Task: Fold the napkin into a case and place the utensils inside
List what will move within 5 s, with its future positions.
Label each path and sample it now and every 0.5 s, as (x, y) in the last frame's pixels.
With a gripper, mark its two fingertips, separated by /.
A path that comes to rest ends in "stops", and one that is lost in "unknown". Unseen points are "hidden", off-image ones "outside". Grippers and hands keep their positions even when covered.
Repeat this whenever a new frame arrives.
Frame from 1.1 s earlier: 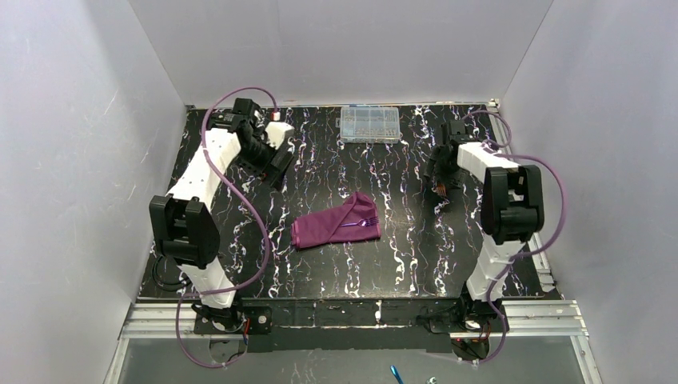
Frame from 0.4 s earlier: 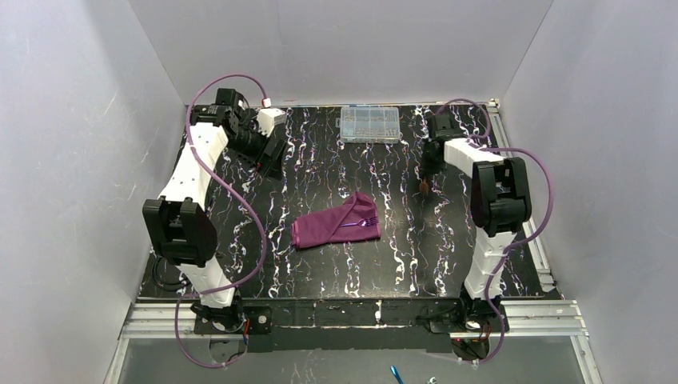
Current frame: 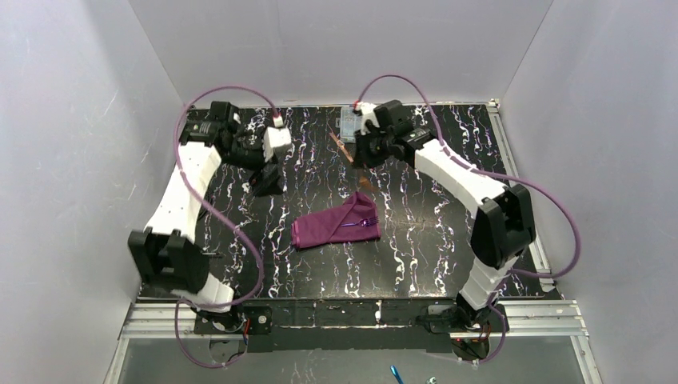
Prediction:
copper fork: (350, 160) (324, 188) (313, 189) (318, 171) (316, 162) (318, 162) (325, 166) (363, 186) (379, 210) (379, 220) (372, 221)
left gripper: (255, 194)/(279, 193) (272, 156)/(293, 165) (274, 166)/(289, 174) (277, 152)/(288, 158) (277, 146)/(287, 152) (282, 148)/(291, 154) (294, 156)/(301, 162) (290, 205)/(301, 210) (291, 219)/(299, 225) (288, 224)/(295, 232) (288, 229)/(293, 236)
right gripper: (353, 163)/(358, 167) (324, 189)/(330, 191) (314, 192)/(319, 195) (345, 165)/(362, 171) (344, 166)/(354, 176) (345, 165)/(352, 172) (351, 171)/(355, 175) (392, 188)/(394, 193) (408, 211)/(410, 216) (407, 219)/(409, 223) (401, 219)/(403, 223)

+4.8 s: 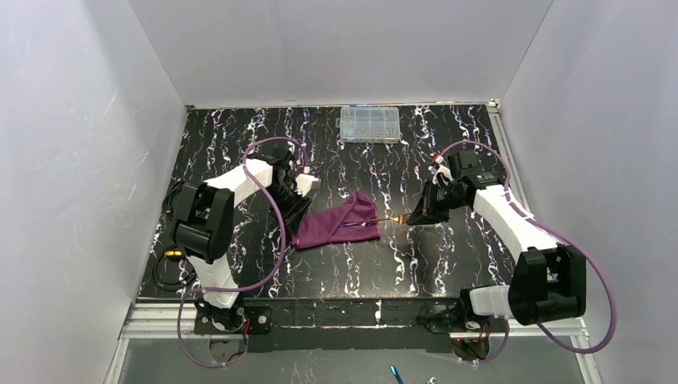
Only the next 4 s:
copper fork: (377, 221) (361, 222) (343, 222) (337, 222) stops
left gripper: (288, 228)/(293, 236) (288, 230)/(293, 237) (288, 230)/(293, 237) (288, 230)/(293, 236) (279, 220)/(290, 223) (266, 208)/(281, 210) (249, 199)/(266, 199) (249, 210)/(266, 209) (249, 213)/(266, 211)
right gripper: (406, 219)/(408, 223) (390, 219)/(392, 223) (372, 220)/(374, 224) (366, 218)/(369, 222) (366, 204)/(382, 207) (386, 199)/(406, 203) (432, 208)/(444, 216) (431, 216)/(445, 221) (431, 219)/(447, 223)

